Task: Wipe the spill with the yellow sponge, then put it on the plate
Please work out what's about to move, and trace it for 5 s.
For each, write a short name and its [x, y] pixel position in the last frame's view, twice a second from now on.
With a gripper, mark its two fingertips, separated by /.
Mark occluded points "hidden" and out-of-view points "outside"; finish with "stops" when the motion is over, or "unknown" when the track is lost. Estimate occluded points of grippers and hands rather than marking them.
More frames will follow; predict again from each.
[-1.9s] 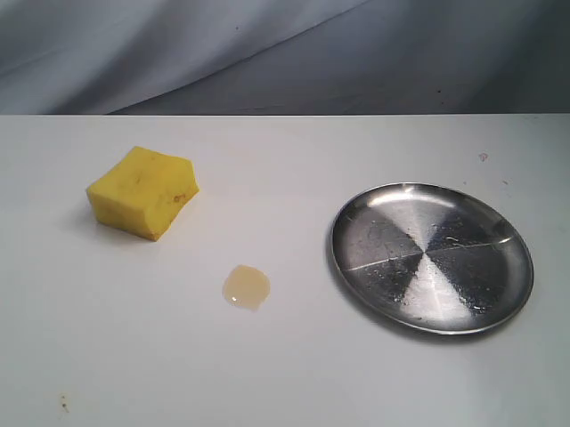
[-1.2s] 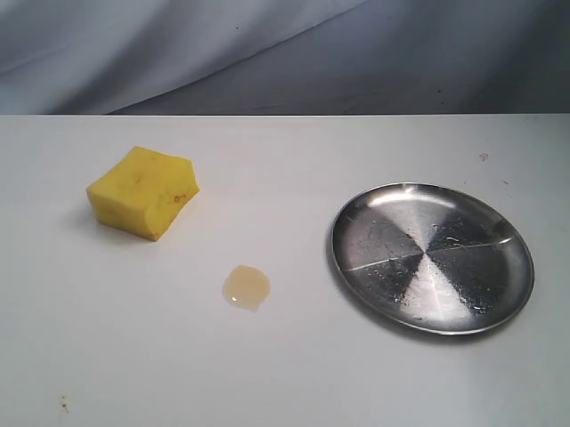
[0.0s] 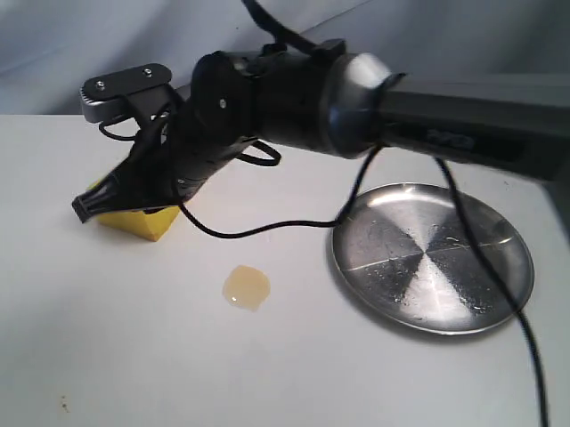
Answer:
yellow sponge: [142, 192] [142, 192] [140, 193] [155, 181] [207, 241] [259, 299] [253, 280] [225, 257] [207, 309] [271, 311] [230, 295]
robot's right gripper: [125, 200]/[131, 197] [126, 182]/[184, 184] [135, 194]/[171, 201] [164, 171]/[169, 170] [181, 232]/[186, 230] [264, 301]/[269, 298] [277, 294]/[281, 292] [233, 252]/[236, 250] [217, 313]/[220, 310] [288, 311]/[292, 308] [267, 241]/[270, 239]

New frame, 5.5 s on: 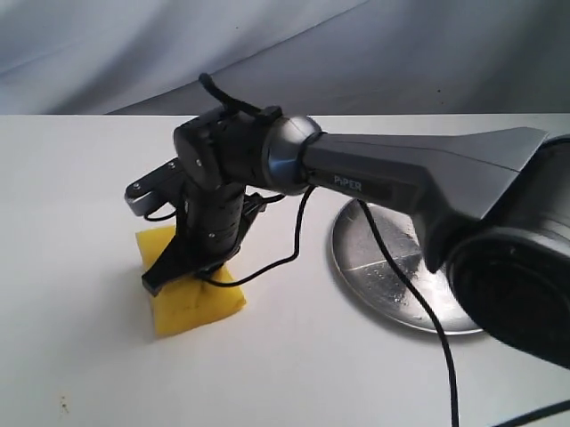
yellow sponge: [190, 279] [216, 252] [243, 224] [198, 278] [220, 257] [340, 161] [378, 197] [416, 233] stops
robot's right gripper: [198, 280]/[201, 278] [279, 318]/[282, 316] [248, 227]/[251, 226] [205, 280]/[209, 278] [234, 252]/[237, 250] [354, 163]/[358, 162] [437, 199]/[441, 198] [416, 230]/[444, 227] [419, 205]/[470, 200] [543, 182]/[543, 182] outside

